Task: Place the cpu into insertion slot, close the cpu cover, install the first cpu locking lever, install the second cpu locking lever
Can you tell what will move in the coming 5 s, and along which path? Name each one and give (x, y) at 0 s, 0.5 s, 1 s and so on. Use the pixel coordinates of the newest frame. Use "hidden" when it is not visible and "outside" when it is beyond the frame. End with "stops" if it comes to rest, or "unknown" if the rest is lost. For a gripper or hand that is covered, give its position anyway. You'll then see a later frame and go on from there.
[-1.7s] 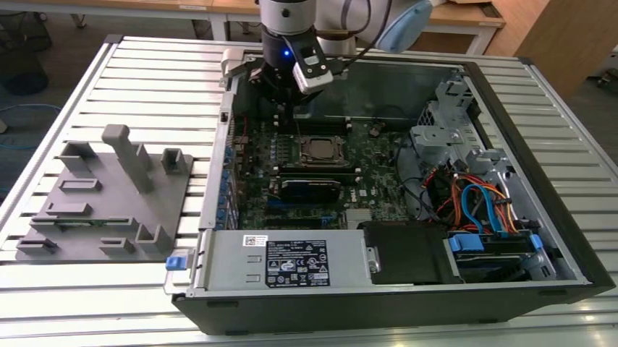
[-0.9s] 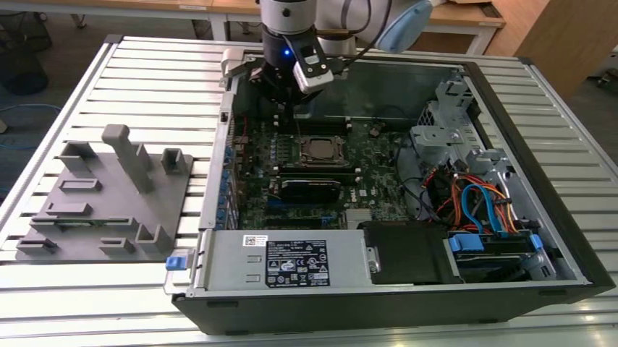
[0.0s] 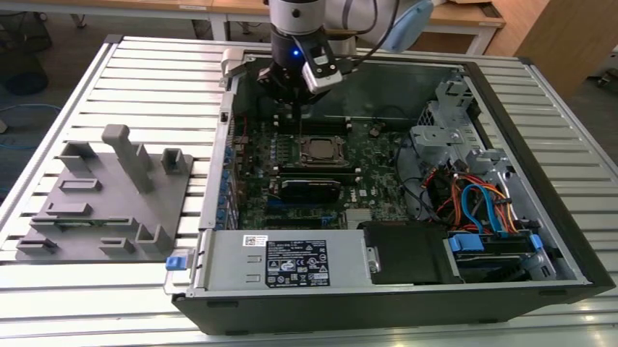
metal CPU locking lever: (300, 124) (302, 124) (306, 125) (314, 128) stops

